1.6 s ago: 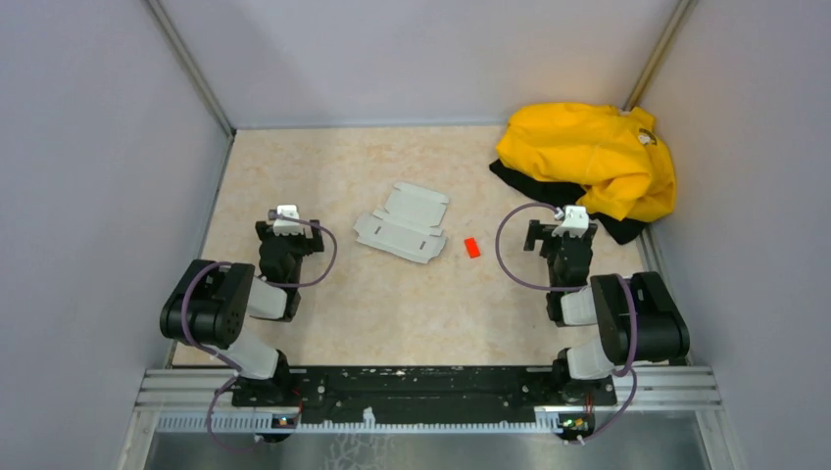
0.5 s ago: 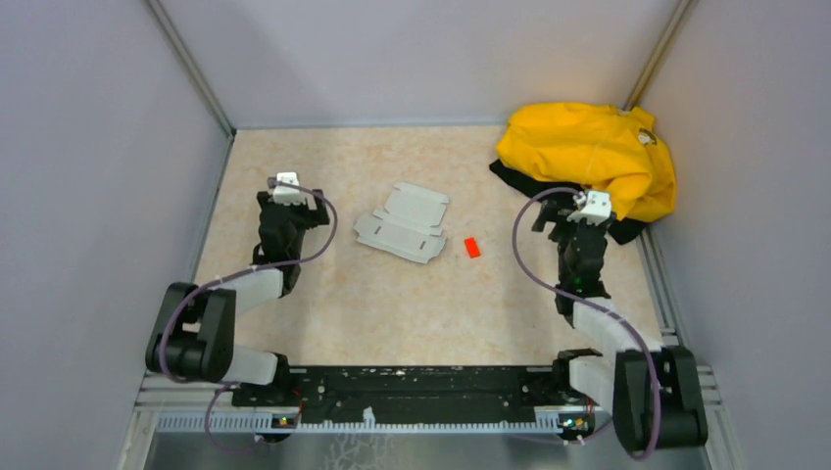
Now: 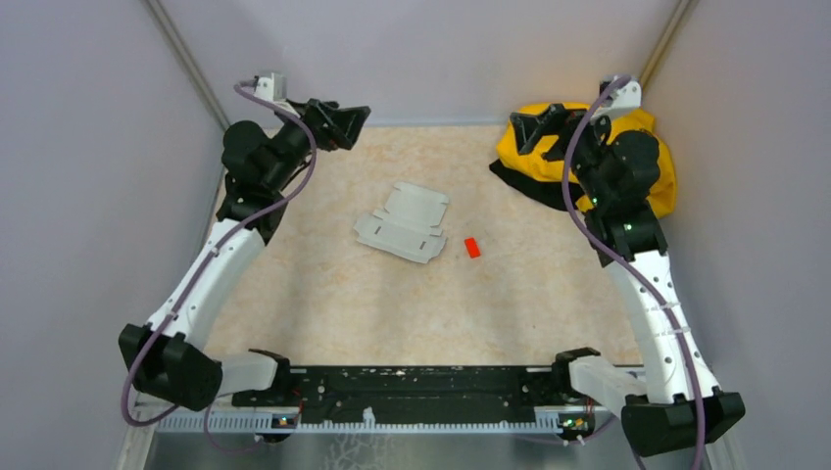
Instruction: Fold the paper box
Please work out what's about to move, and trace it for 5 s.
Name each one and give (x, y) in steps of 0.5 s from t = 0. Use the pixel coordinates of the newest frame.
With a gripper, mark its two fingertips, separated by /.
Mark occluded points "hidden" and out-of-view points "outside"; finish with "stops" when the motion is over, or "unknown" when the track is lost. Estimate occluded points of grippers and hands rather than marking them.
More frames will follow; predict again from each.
robot's left gripper: (337, 103)/(366, 107) (333, 106)/(364, 103) (339, 234)/(368, 225) (336, 232)/(364, 222) (339, 235)/(367, 225) (342, 222)/(370, 213) (343, 217)/(371, 208) (343, 219)/(370, 209) (344, 219)/(371, 208) (351, 210)/(377, 202) (360, 206)/(383, 200)
robot's right gripper: (515, 113)/(557, 111) (469, 135)/(499, 138) (461, 226)/(482, 227) (456, 219)/(466, 220) (443, 214)/(453, 216) (441, 222)/(451, 223) (438, 228)/(447, 229) (435, 226)/(443, 227) (437, 222)/(445, 223) (432, 226)/(440, 227) (436, 232)/(444, 233)

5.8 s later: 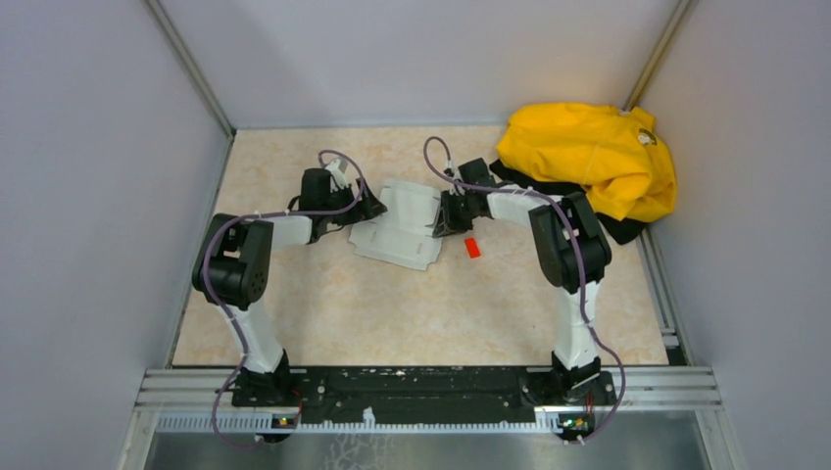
flat white paper box: (401, 226) (404, 223) (407, 223) (410, 221) (415, 220) (419, 219) (422, 219) stops
robot's left gripper: (363, 213)/(385, 208) (366, 215)/(382, 211) (369, 216)/(380, 213) (372, 213)/(380, 211) (373, 212)/(381, 210) (380, 216)/(384, 214) (388, 213)/(390, 212) (391, 203)/(393, 203) (394, 206)/(397, 206) stops
robot's right gripper: (433, 236)/(436, 236) (436, 230)/(438, 230) (436, 227)/(441, 227) (437, 225)/(440, 225) (442, 221)/(445, 221) (446, 220)/(449, 220) stops

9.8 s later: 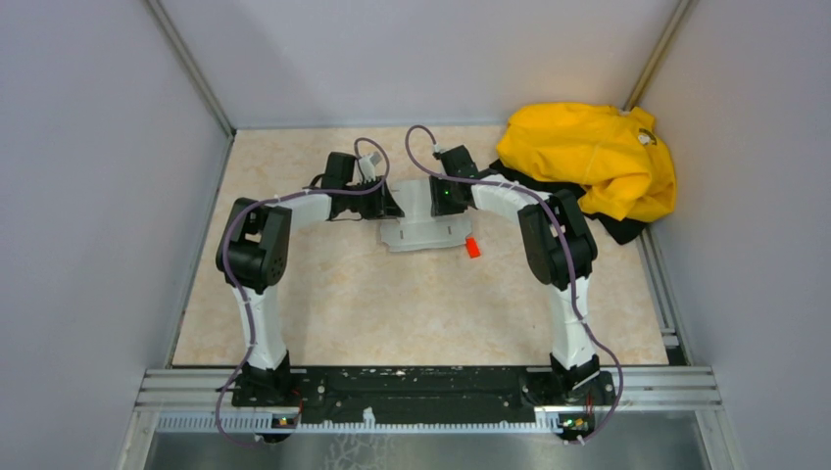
robot's left gripper: (397, 215)/(404, 214) (405, 217)/(412, 216) (411, 216)/(418, 216) (404, 207)/(415, 208) (386, 222)/(398, 221) (380, 236)/(391, 235) (386, 217)/(396, 216) (418, 224)/(421, 224) (420, 242)/(424, 242) stops
robot's right gripper: (433, 216)/(441, 215) (433, 216)/(441, 215) (433, 216)/(441, 215) (437, 221)/(446, 220) (447, 236)/(460, 235) (456, 263)/(467, 264) (451, 254)/(463, 254) (452, 252)/(462, 253) (455, 257)/(461, 257) (460, 263)/(464, 263) (466, 262)/(469, 262)

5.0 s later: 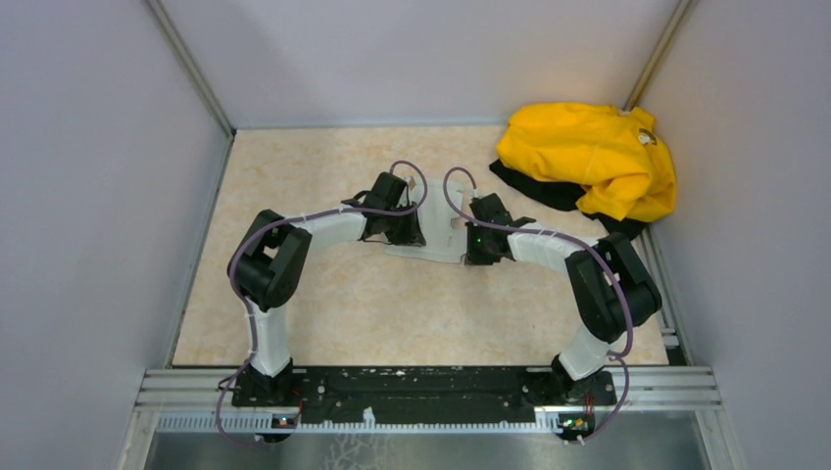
robot's right gripper: (466, 262)/(469, 263) (461, 259)/(464, 260) (461, 261)/(464, 261) (453, 250)/(456, 250) (448, 251)/(452, 251) (445, 252)/(448, 252) (442, 252)/(446, 252) (435, 250)/(443, 248) (432, 250)/(442, 247) (428, 235)/(431, 235) (435, 247)/(436, 247)

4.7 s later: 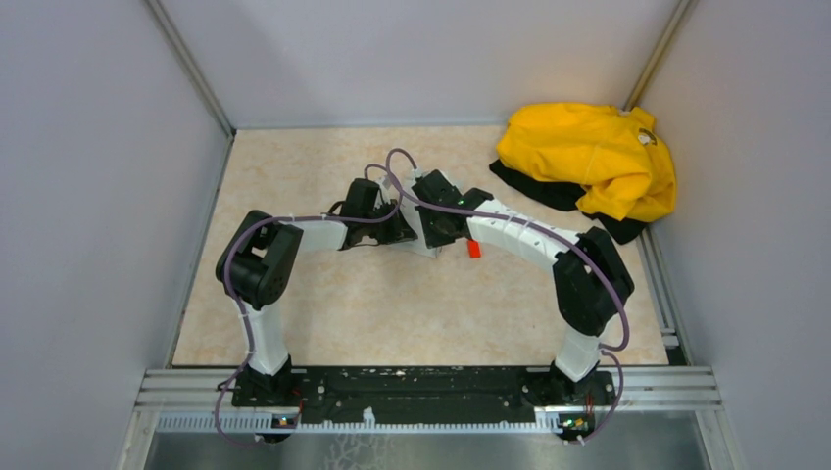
robot's left gripper: (413, 238)/(416, 237) (413, 238)/(416, 237) (413, 238)/(416, 237) (413, 238)/(416, 237) (413, 238)/(416, 237) (414, 238)/(417, 237) (411, 237)/(414, 236) (384, 244)/(393, 240) (377, 258)/(377, 258) (369, 256)/(369, 256) (371, 255)/(371, 255)

